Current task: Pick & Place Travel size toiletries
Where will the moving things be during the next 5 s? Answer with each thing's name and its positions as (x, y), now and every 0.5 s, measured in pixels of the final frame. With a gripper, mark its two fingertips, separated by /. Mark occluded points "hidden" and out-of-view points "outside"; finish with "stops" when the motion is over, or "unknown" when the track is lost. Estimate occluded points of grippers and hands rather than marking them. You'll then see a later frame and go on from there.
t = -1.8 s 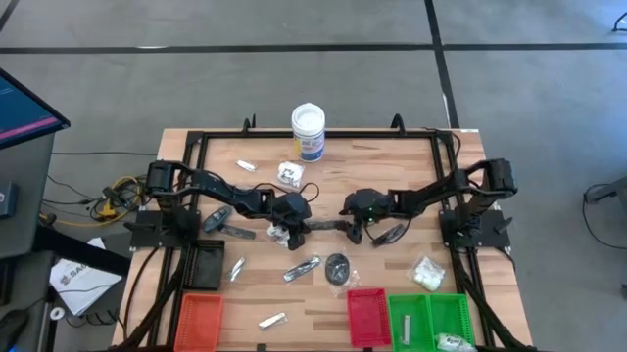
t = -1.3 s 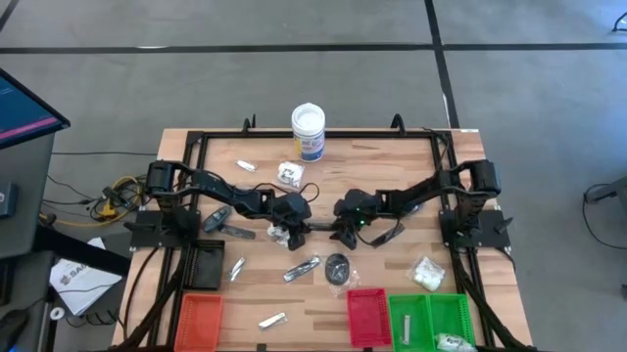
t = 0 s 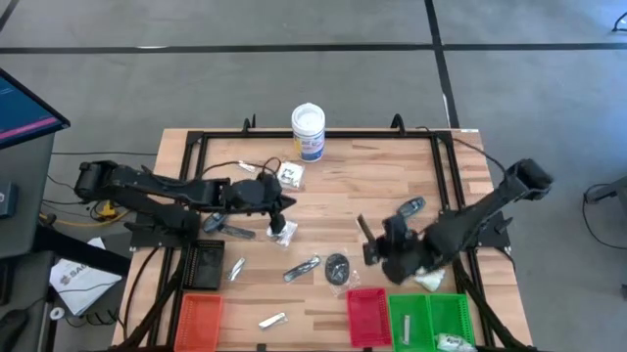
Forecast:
black comb in plastic wrapper: (367, 232) hidden hidden hidden hidden hidden (360, 319) stops
robot's left gripper: (296, 202)/(296, 202) (291, 230)/(291, 230) (289, 239)/(289, 239) (289, 239)/(289, 239) (289, 239)/(289, 239) (289, 241)/(289, 241) (281, 234)/(281, 234) (282, 220)/(282, 220) (281, 194)/(281, 194) (264, 193)/(264, 193) (263, 194)/(263, 194)
robot's right gripper: (370, 244)/(370, 244) (356, 306)/(356, 306) (367, 327)/(367, 327) (364, 320)/(366, 319) (362, 321)/(373, 317) (345, 290)/(352, 283) (335, 255)/(335, 255) (340, 238)/(340, 238) (332, 209)/(332, 209) (326, 190)/(326, 190) (326, 188)/(326, 188)

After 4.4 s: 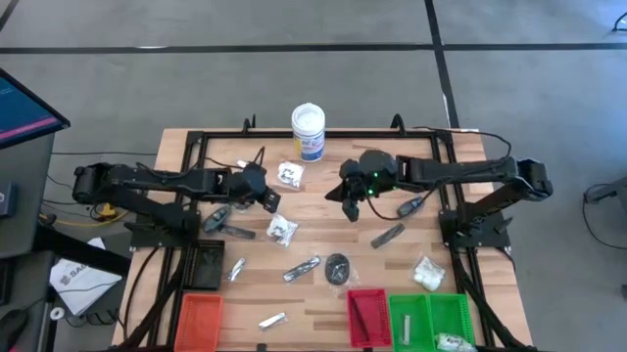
small dark gray bottle: (217, 219) (217, 219) (217, 219) (217, 219) (217, 219) (217, 219) (217, 219) (217, 219) (217, 220) (222, 225) (228, 226)
black comb in plastic wrapper: (237, 232) (237, 232) (237, 232) (237, 232) (237, 232) (237, 232) (237, 232) (237, 232) (238, 232) (243, 233) (250, 231)
robot's left gripper: (273, 190)/(273, 190) (262, 194)/(263, 194) (263, 195)/(263, 195) (267, 196)/(267, 196) (271, 191)/(271, 191) (247, 204)/(247, 204) (212, 214)/(214, 215) (211, 209)/(224, 217) (213, 213)/(227, 223) (216, 227)/(230, 235) (226, 223)/(239, 230)
robot's right gripper: (326, 196)/(326, 196) (327, 188)/(327, 188) (326, 188)/(326, 188) (326, 188)/(326, 188) (326, 188)/(326, 188) (315, 169)/(315, 169) (313, 154)/(313, 154) stops

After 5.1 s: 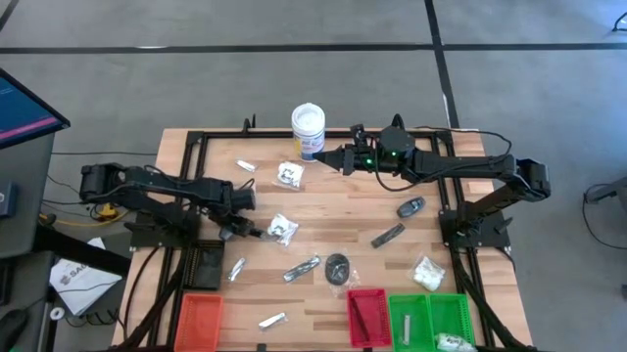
small dark gray bottle: (228, 226) (227, 225) (223, 222) (221, 220) (219, 217) (210, 242) hidden hidden hidden hidden hidden
robot's left gripper: (227, 224)/(238, 230) (227, 222)/(237, 228) (223, 221)/(233, 226) (221, 222)/(232, 225) (219, 215)/(230, 219) (209, 238)/(221, 241) (197, 258)/(211, 262) (201, 260)/(213, 266) (201, 266)/(213, 272) (196, 266)/(210, 273) (198, 269)/(212, 277)
robot's right gripper: (313, 154)/(313, 154) (313, 154)/(313, 154) (313, 154)/(313, 154) (313, 154)/(313, 154) (313, 154)/(313, 154) (313, 169)/(313, 169) (314, 177)/(314, 177) (313, 184)/(313, 184) stops

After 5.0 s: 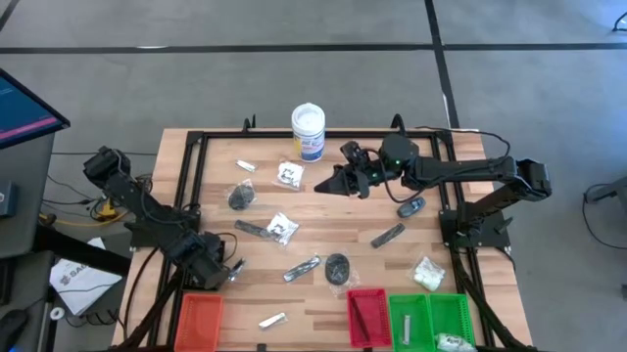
small dark gray bottle: (410, 207) (410, 207) (410, 207) (410, 207) (410, 207) (410, 207) (409, 208) (405, 210) (403, 209) (398, 211) (397, 211)
robot's left gripper: (198, 269)/(212, 277) (204, 266)/(216, 272) (221, 250)/(231, 253) (238, 241)/(247, 243) (258, 226)/(265, 229) (266, 217)/(271, 221) (267, 217)/(272, 221) (269, 216)/(273, 219) (269, 215)/(273, 219) (272, 216)/(276, 220) (287, 225)/(291, 229)
robot's right gripper: (315, 188)/(315, 188) (334, 194)/(334, 194) (370, 201)/(370, 201) (406, 204)/(406, 204) (429, 221)/(429, 221) (424, 210)/(424, 210) (424, 209)/(424, 209) (412, 203)/(412, 203) (384, 205)/(384, 205) (394, 203)/(394, 203) (409, 215)/(415, 205)

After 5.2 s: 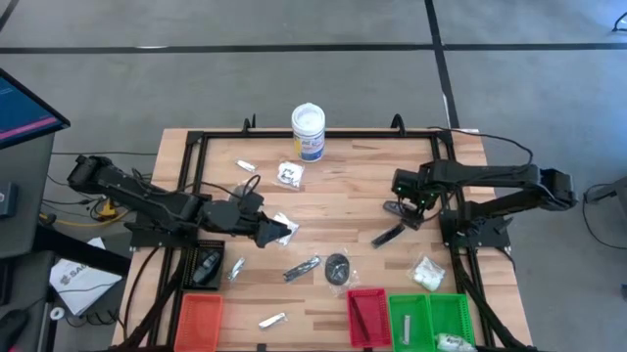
small dark gray bottle: (398, 210) (398, 210) (398, 210) (388, 221) (350, 227) (327, 230) stops
robot's left gripper: (288, 227)/(292, 231) (289, 224)/(292, 229) (289, 224)/(293, 229) (289, 224)/(293, 229) (290, 222)/(293, 227) (293, 221)/(298, 227) (311, 218)/(315, 227) (317, 211)/(321, 222) (329, 213)/(331, 225) (330, 214)/(329, 229) (338, 217)/(338, 232)
robot's right gripper: (411, 218)/(420, 203) (409, 220)/(419, 204) (402, 223)/(411, 209) (382, 228)/(384, 218) (343, 231)/(342, 216) (339, 229)/(338, 219) (346, 231)/(346, 225) (354, 224)/(355, 220) (346, 204)/(347, 201) (349, 197)/(351, 194) (360, 202)/(362, 199)

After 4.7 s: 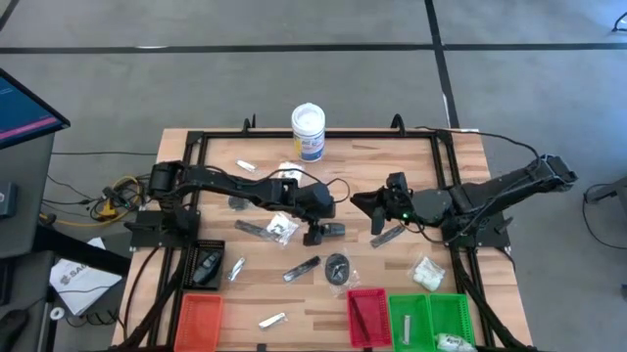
robot's left gripper: (331, 215)/(330, 231) (345, 220)/(344, 235) (339, 220)/(339, 237) (339, 220)/(338, 237) (336, 223)/(335, 240) (335, 224)/(335, 240) (335, 225)/(335, 239) (335, 224)/(334, 237) (327, 227)/(328, 241) (327, 227)/(328, 238) (323, 221)/(326, 232)
robot's right gripper: (351, 198)/(353, 195) (370, 198)/(372, 195) (375, 200)/(377, 197) (375, 198)/(377, 195) (375, 199)/(377, 195) (371, 223)/(372, 219) (373, 230)/(374, 225) stops

